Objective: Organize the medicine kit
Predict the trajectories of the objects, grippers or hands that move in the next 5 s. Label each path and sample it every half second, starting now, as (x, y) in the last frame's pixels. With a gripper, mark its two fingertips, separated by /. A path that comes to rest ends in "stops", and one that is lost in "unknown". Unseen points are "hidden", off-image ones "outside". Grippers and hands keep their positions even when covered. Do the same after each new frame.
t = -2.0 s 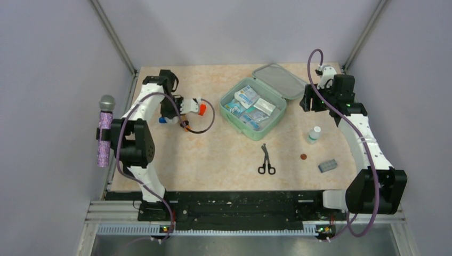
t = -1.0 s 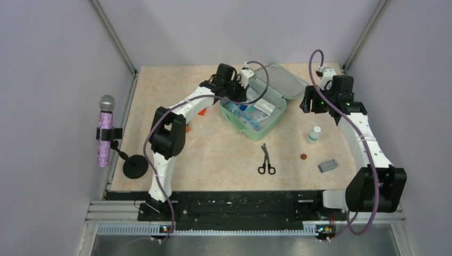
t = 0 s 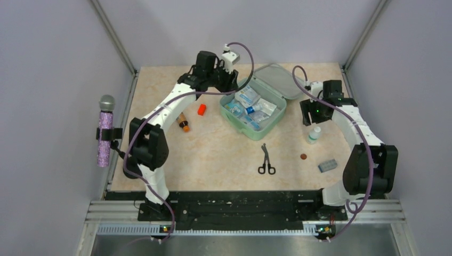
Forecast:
white bottle with green label: (314, 134) (314, 134) (313, 135) (309, 133) (272, 105) (254, 93) (254, 95) (253, 102) (270, 109) (275, 109) (274, 112)
robot's left gripper: (232, 84)/(239, 89) (234, 90)/(239, 95) (234, 91)/(239, 96) (235, 93)/(240, 99) (245, 90)/(248, 101) (250, 93)/(251, 102) (250, 96)/(252, 102) (251, 106)/(255, 109) (266, 113)/(271, 114) (271, 113)/(276, 114) (266, 106)/(276, 109)
robot's right gripper: (305, 123)/(317, 119) (310, 130)/(320, 126) (311, 133)/(320, 131) (310, 131)/(315, 129) (273, 103)/(275, 101) (255, 94)/(256, 92) (254, 93)/(260, 90) (289, 88)/(302, 87) (291, 94)/(306, 95) stops

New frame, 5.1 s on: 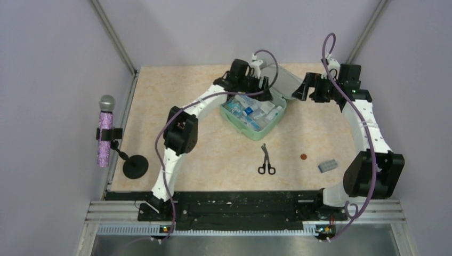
brown bottle with orange cap: (182, 122) (182, 122) (182, 122) (183, 121) (187, 121) (204, 118) (219, 105) (234, 92) (235, 93) (237, 92) (241, 91)
robot's left gripper: (263, 95)/(272, 99) (208, 81)/(220, 86) (189, 114)/(186, 127) (189, 113)/(181, 123) (188, 120)/(183, 126) (206, 117)/(206, 124) (232, 90)/(234, 92) (238, 91)/(239, 92) (239, 92)/(240, 93) (239, 91)/(240, 92) (242, 93)/(243, 94)
robot's right gripper: (293, 95)/(309, 96) (293, 92)/(309, 93) (293, 99)/(309, 100) (292, 103)/(308, 104) (292, 104)/(308, 105) (291, 101)/(305, 100) (249, 92)/(257, 89) (232, 81)/(238, 79) (233, 81)/(233, 81) (235, 80)/(236, 80) (238, 78)/(239, 78)

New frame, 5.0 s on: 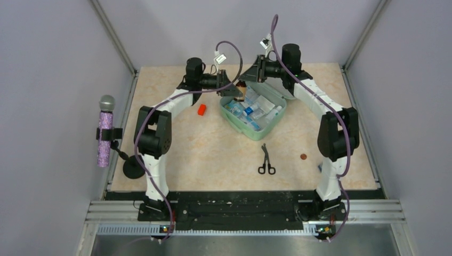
brown bottle with orange cap: (241, 91) (247, 101) (254, 115) (256, 117) (260, 119) (263, 123) stops
robot's left gripper: (242, 93)/(243, 94) (243, 105)/(246, 106) (254, 120)/(258, 122) (255, 123)/(259, 125) (257, 125)/(261, 127) (259, 111)/(265, 113) (266, 112)/(270, 113) (262, 118)/(266, 119) (259, 98)/(263, 100) (222, 80)/(228, 82) (210, 93)/(216, 95)
robot's right gripper: (238, 78)/(239, 78) (277, 75)/(286, 77) (294, 93)/(306, 96) (294, 94)/(306, 98) (294, 95)/(305, 99) (293, 96)/(304, 100) (293, 98)/(305, 103) (294, 100)/(305, 104) (295, 101)/(306, 106) (292, 92)/(301, 102) (292, 92)/(301, 102)

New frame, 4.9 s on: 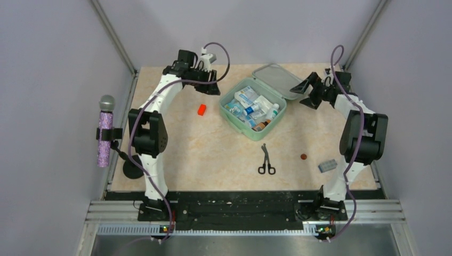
robot's left gripper: (213, 91)/(219, 93) (203, 94)/(210, 96) (198, 110)/(208, 112) (193, 96)/(203, 102) (203, 101)/(213, 105) (198, 119)/(208, 122) (186, 118)/(197, 120) (184, 115)/(195, 116) (183, 115)/(194, 116) (186, 116)/(196, 116) (188, 116)/(198, 117)
robot's right gripper: (291, 90)/(300, 101) (294, 101)/(306, 105) (277, 132)/(287, 125) (273, 131)/(289, 122) (280, 136)/(294, 127) (270, 142)/(282, 134) (263, 150)/(272, 145) (259, 150)/(267, 145) (259, 150)/(265, 147) (265, 149)/(270, 147) (271, 146)/(276, 144)

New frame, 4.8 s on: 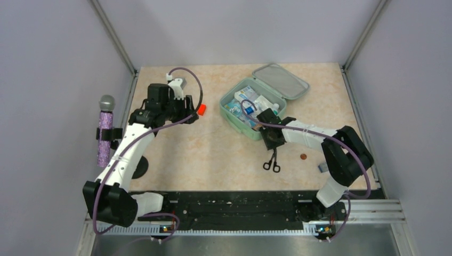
black-handled scissors: (273, 158) (273, 158) (273, 158) (277, 160) (280, 162) (281, 162) (281, 162) (276, 156) (254, 114) (245, 96) (250, 78)
robot's left gripper: (188, 116)/(198, 117) (190, 122)/(199, 123) (196, 125)/(205, 126) (220, 136)/(228, 140) (256, 147)/(262, 154) (270, 162)/(276, 168) (276, 169)/(277, 170) (267, 161)/(267, 161) (244, 118)/(244, 118) (234, 100)/(234, 100) (236, 87)/(236, 87)
robot's right gripper: (270, 147)/(275, 145) (272, 145)/(279, 143) (274, 145)/(277, 144) (281, 147)/(282, 147) (286, 150)/(287, 150) (288, 150)/(289, 151) (288, 150)/(288, 150) (291, 114)/(306, 121) (297, 101)/(306, 113) (295, 84)/(298, 95) (296, 79)/(297, 88)

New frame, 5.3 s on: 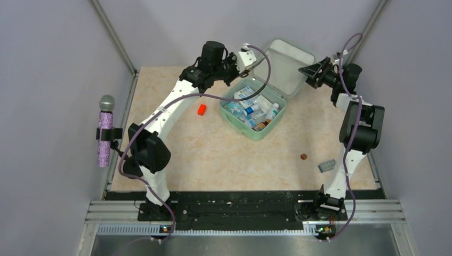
mint green medicine case with lid: (267, 91) (266, 88) (263, 89) (258, 90) (257, 91) (257, 91) (256, 91) (253, 96) (251, 101) stops
black-handled scissors: (253, 66) (262, 56) (261, 55) (257, 57) (255, 61) (256, 67) (256, 71) hidden hidden hidden hidden
robot's left gripper: (242, 73)/(242, 73) (253, 57)/(253, 57) (258, 53)/(258, 53) (256, 56)/(256, 56) (250, 59)/(250, 59) (252, 55)/(252, 59) (250, 45)/(252, 53) (250, 47)/(252, 56) (248, 62)/(249, 64) (236, 54)/(237, 59) (235, 60)/(235, 60)
robot's right gripper: (299, 69)/(301, 76) (302, 58)/(305, 61) (290, 60)/(292, 60) (280, 64)/(282, 64) (277, 68)/(279, 67) (276, 69)/(279, 67) (277, 69)/(279, 68) (272, 72)/(273, 71) (267, 76)/(268, 75) (267, 73)/(268, 72) (267, 72)/(272, 65)

